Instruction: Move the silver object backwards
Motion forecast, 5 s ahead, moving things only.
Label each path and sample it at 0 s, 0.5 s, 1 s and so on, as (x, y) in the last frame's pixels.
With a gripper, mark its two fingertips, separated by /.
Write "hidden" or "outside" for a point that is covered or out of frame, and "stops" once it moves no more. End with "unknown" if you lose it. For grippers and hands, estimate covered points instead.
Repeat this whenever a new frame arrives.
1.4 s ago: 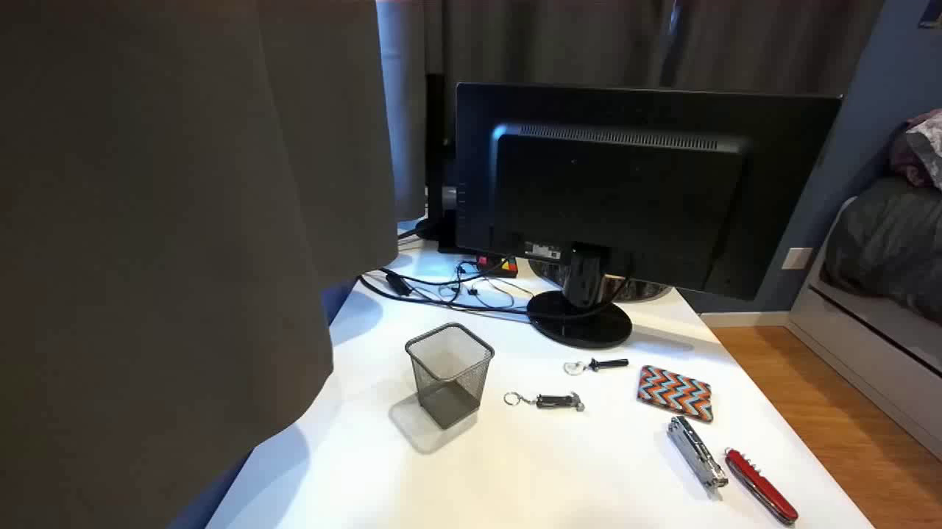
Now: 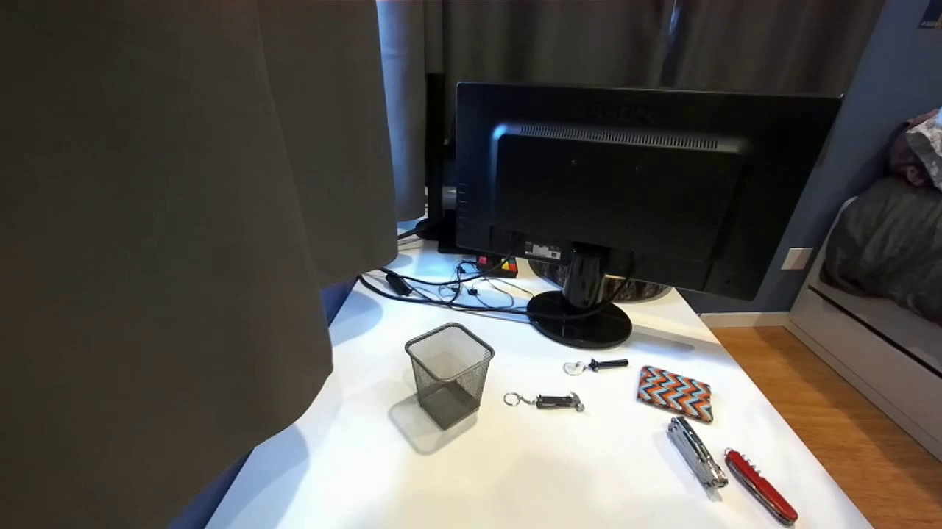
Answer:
silver multitool: (698, 453) (698, 453) (698, 453) (697, 452) (689, 448) (681, 444) (672, 446) (653, 489) (624, 513) (600, 500) (574, 489)
gripper: outside (919, 344)/(927, 356) (825, 373)/(789, 382) (733, 428)/(682, 435) (695, 445)/(666, 450) (713, 455)/(700, 457) (668, 444)/(657, 450) (652, 489)/(641, 500) (626, 503)/(620, 515) (601, 495)/(602, 510) (571, 471)/(578, 484)

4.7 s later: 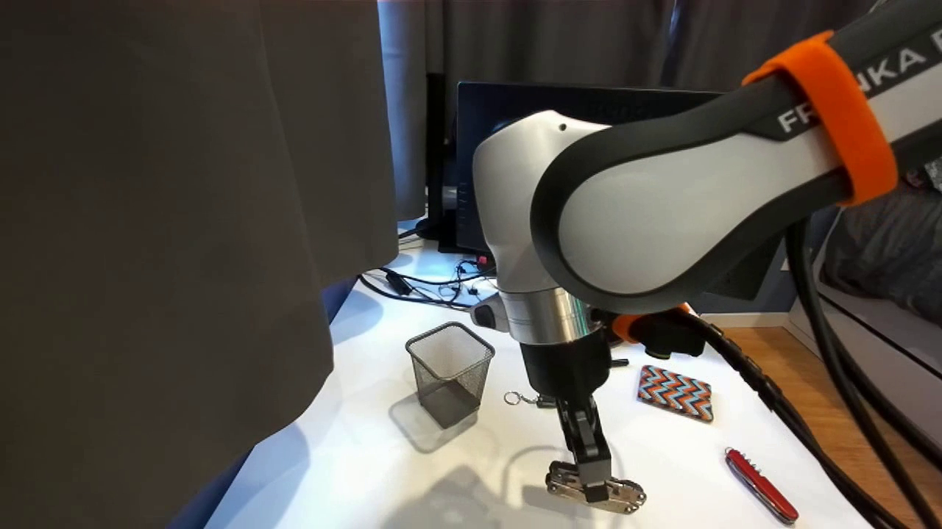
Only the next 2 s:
silver multitool: (595, 488) (556, 491) (530, 518) hidden hidden
gripper: (593, 480)/(597, 494) (552, 480)/(560, 494) (535, 500)/(542, 516) outside outside

